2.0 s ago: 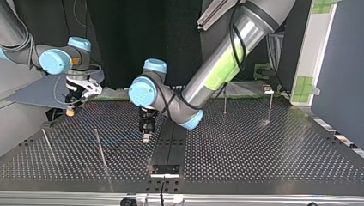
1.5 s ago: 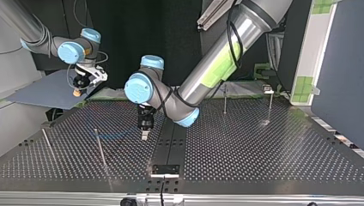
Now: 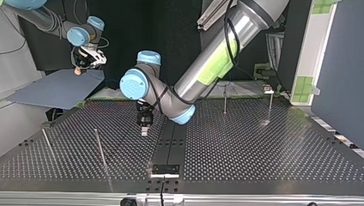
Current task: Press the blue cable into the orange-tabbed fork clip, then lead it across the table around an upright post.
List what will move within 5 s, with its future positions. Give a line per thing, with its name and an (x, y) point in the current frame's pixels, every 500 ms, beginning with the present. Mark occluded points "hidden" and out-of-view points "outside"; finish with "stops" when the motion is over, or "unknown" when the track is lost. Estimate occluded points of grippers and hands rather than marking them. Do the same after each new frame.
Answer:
blue cable: (165, 81) (170, 73) (171, 72) (173, 71) (174, 72) (174, 73) (174, 74) (174, 76) stops
robot's left gripper: (145, 131) (145, 129) (147, 126) (148, 124) (150, 120) (151, 119) (151, 122) (132, 126) (116, 124) (118, 123) (126, 124)
robot's right gripper: (81, 71) (84, 72) (92, 78) (100, 80) (103, 80) stops

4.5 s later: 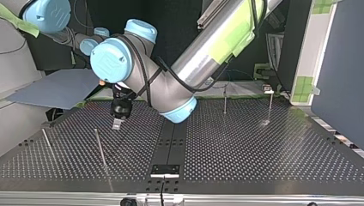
blue cable: (174, 77) (174, 77) (174, 77) (174, 78) (174, 79) (174, 80) (174, 85) (173, 89) (172, 93) (168, 97) (163, 100)
robot's left gripper: (118, 123) (126, 124) (129, 125) (128, 125) (128, 124) (127, 116) (130, 101) (129, 96) (133, 92) (134, 93) (137, 94)
robot's right gripper: (104, 81) (104, 81) (105, 81) (105, 81) (105, 81) (104, 84) (102, 88) (101, 90) (102, 92) (94, 98) (81, 108)

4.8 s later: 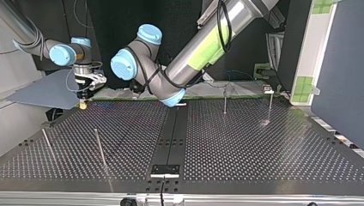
blue cable: (165, 99) (160, 102) (159, 102) (159, 103) (159, 104) (158, 104) (158, 105) stops
robot's left gripper: (137, 94) (138, 96) (141, 99) (141, 101) (141, 101) (140, 100) (139, 99) (134, 99) (122, 100) (122, 95) (120, 95)
robot's right gripper: (87, 104) (76, 111) (75, 112) (76, 114) (74, 116) (73, 116) (72, 118) (73, 119) (70, 116) (71, 116) (75, 114)

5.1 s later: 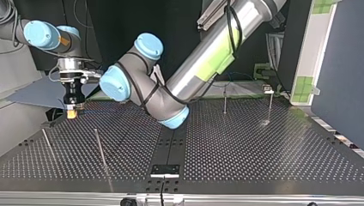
blue cable: (156, 107) (157, 107) (157, 108) (157, 108) (157, 108) (157, 108) (157, 108) (157, 109) (156, 110) (154, 115) (151, 124)
robot's left gripper: (122, 97) (129, 108) (131, 117) (129, 115) (121, 114) (119, 112) (120, 110) (121, 115) (125, 116) (113, 109) (117, 123)
robot's right gripper: (75, 114) (78, 114) (81, 114) (81, 114) (82, 114) (83, 114) (85, 115) (86, 115) (84, 115) (80, 116) (74, 120)

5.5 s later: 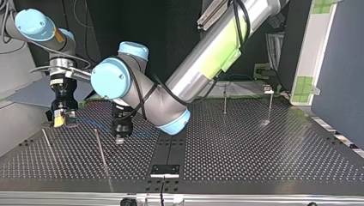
blue cable: (149, 133) (142, 140) (137, 149) (137, 154) (139, 153) (140, 144) (139, 137) (138, 137) (136, 141) (136, 144) (136, 146)
robot's left gripper: (120, 143) (124, 148) (123, 158) (127, 167) (131, 162) (133, 150) (135, 142) (134, 139) (133, 140) (136, 141) (139, 142)
robot's right gripper: (65, 123) (44, 134) (30, 149) (36, 152) (44, 141) (53, 131) (65, 124) (78, 114) (87, 108) (92, 102) (95, 95)

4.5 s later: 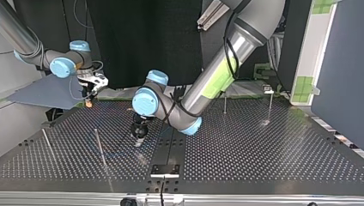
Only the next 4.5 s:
blue cable: (136, 144) (136, 146) (136, 146) (135, 139) (135, 133) (135, 128) (135, 126) stops
robot's left gripper: (136, 141) (139, 142) (141, 140) (142, 140) (145, 140) (147, 139) (143, 127) (138, 105) (127, 101) (108, 119)
robot's right gripper: (92, 102) (95, 95) (97, 90) (104, 81) (105, 79) stops

